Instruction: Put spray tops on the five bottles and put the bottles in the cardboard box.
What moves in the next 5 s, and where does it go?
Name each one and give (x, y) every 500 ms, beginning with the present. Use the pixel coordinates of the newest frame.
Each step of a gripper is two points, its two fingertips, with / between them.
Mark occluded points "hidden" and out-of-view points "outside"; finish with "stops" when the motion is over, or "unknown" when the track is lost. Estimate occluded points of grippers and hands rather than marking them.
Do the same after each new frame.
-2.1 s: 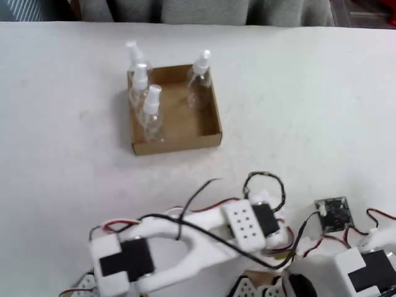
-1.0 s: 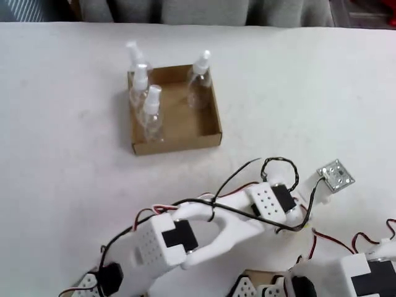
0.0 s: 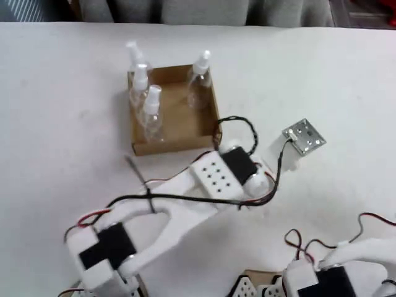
clear plastic bottle: hidden hidden (315, 117) (227, 123) (189, 143) (184, 146) stops
white spray top: hidden (216, 139) (140, 56) hidden (159, 4) (182, 26) (195, 45) (192, 53) (191, 59) (191, 80) (188, 100)
left gripper: (252, 183)/(261, 193) (214, 133)/(228, 147) (130, 52)/(157, 57) (53, 8)/(95, 8) (99, 0)/(144, 0) (172, 17)/(207, 25) (186, 34)/(215, 46) (184, 41)/(211, 55) (183, 47)/(208, 60) (184, 71)/(208, 82) (180, 93)/(204, 102)
right gripper: outside outside (295, 112)/(334, 108) (207, 123)/(246, 111) (171, 147)/(205, 128) (167, 151)/(198, 131) stops

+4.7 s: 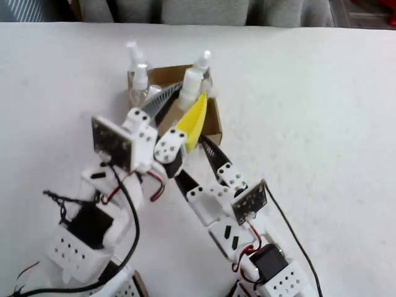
clear plastic bottle: (184, 146) (187, 143) (200, 137) (214, 131) (228, 126) (223, 121) (214, 105) (204, 93) (200, 93) (198, 96) (199, 101)
white spray top: (191, 90) (186, 107) (209, 102) (232, 97) (255, 92) (253, 87) (235, 69) (212, 59) (202, 62) (198, 65) (198, 70)
left gripper: (183, 83)/(206, 92) (179, 100)/(202, 108) (166, 111)/(189, 119) (153, 123)/(176, 130) (140, 135)/(163, 140) (134, 150)/(140, 150) (127, 154)/(132, 156) (123, 157)/(128, 159) stops
right gripper: (167, 151)/(198, 131) (171, 149)/(203, 130) (189, 139)/(220, 125) (206, 128)/(238, 119) (223, 118)/(256, 114) (219, 111)/(253, 107) (206, 95)/(237, 91) (192, 86)/(221, 81) (187, 87)/(215, 80) (185, 89)/(212, 81) (185, 93)/(211, 86)

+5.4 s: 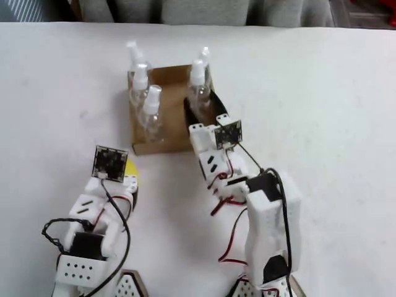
clear plastic bottle: (199, 105) (201, 103) (202, 103) (202, 108) (203, 112) (203, 112) (192, 116) (189, 117) stops
white spray top: (197, 74) (200, 72) (200, 71) (209, 74) (217, 77) (217, 77) (221, 85) (223, 88) (226, 89) stops
clear bottle with spray top: (152, 116) (152, 116) (152, 116) (152, 116) (152, 116) (152, 116) (147, 117) (145, 118) stops
right gripper: (186, 97)/(211, 90) (188, 95)/(214, 88) (188, 94)/(214, 87) (192, 98)/(223, 90) (195, 102)/(233, 94) (194, 104)/(232, 95) (195, 107)/(234, 96) (197, 107)/(235, 100) (199, 107)/(236, 104) (196, 107)/(230, 107) (180, 107)/(200, 107)

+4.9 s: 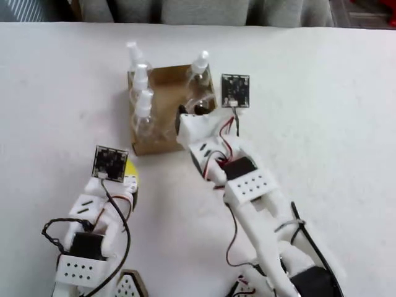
clear plastic bottle: (189, 116) (189, 116) (189, 116) (189, 116) (188, 116) (189, 114) (192, 112) (194, 112) (196, 111) (212, 127) (232, 147)
white spray top: (228, 90) (228, 90) (228, 90) (228, 90) (227, 91) (224, 88) (220, 84) (221, 84) (221, 82) (238, 91) (259, 104)
clear bottle with spray top: (199, 82) (199, 82) (199, 82) (199, 82) (199, 81) (197, 77) (196, 74) (198, 75) stops
right gripper: (181, 105)/(200, 106) (173, 114)/(200, 114) (169, 113)/(198, 118) (171, 113)/(199, 119) (175, 109)/(199, 118) (180, 104)/(202, 118) (185, 101)/(206, 115) (188, 100)/(208, 114) (191, 99)/(210, 113) (205, 119)/(226, 131) (222, 144)/(246, 152)

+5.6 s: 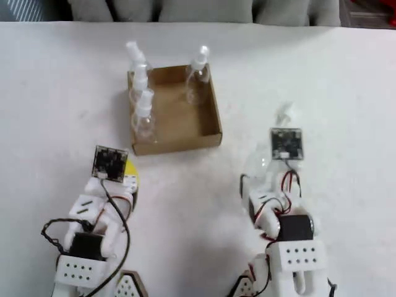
clear plastic bottle: (256, 171) (256, 178) (256, 185) (257, 192) (258, 193) (259, 193) (259, 194) (257, 195) hidden hidden (255, 199)
white spray top: (284, 118) hidden hidden hidden hidden hidden hidden (274, 111) (235, 151) (215, 184) (216, 198)
left gripper: (123, 157)/(128, 159) (123, 158)/(128, 160) (123, 158)/(128, 160) (123, 158)/(128, 161) (123, 158)/(128, 161) (123, 158)/(128, 161) (123, 158)/(128, 161) (123, 158)/(128, 161) (123, 158)/(128, 161) (123, 158)/(128, 161) (139, 167)/(144, 169)
right gripper: (243, 174)/(269, 178) (256, 153)/(280, 157) (269, 132)/(292, 137) (283, 111)/(303, 116) (283, 110)/(299, 114) (282, 109)/(296, 113) (283, 101)/(294, 106) (270, 104)/(281, 107) (230, 146)/(242, 145) (209, 176)/(224, 173) (229, 176)/(250, 175)

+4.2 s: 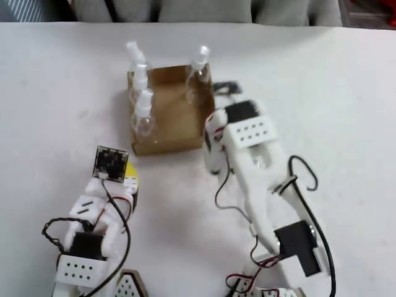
white spray top: (217, 173) (213, 192) (218, 202) (220, 204) (220, 204) (220, 204) (220, 204) (213, 203) (206, 202) (200, 202) (194, 202)
left gripper: (123, 158)/(128, 161) (123, 158)/(128, 161) (150, 173)/(155, 174) (201, 197)/(212, 205) (200, 197)/(233, 200) (200, 198)/(240, 200) (201, 199)/(237, 202) (201, 200)/(227, 205) (199, 201)/(217, 206) (194, 199)/(211, 203) (188, 197)/(205, 199)
right gripper: (212, 170)/(224, 167) (207, 181)/(224, 177) (244, 173)/(268, 173) (259, 173)/(282, 175) (258, 172)/(281, 175) (257, 172)/(281, 174) (257, 172)/(281, 174) (257, 173)/(281, 175) (256, 173)/(280, 176) (249, 175)/(273, 176) (242, 176)/(267, 176)

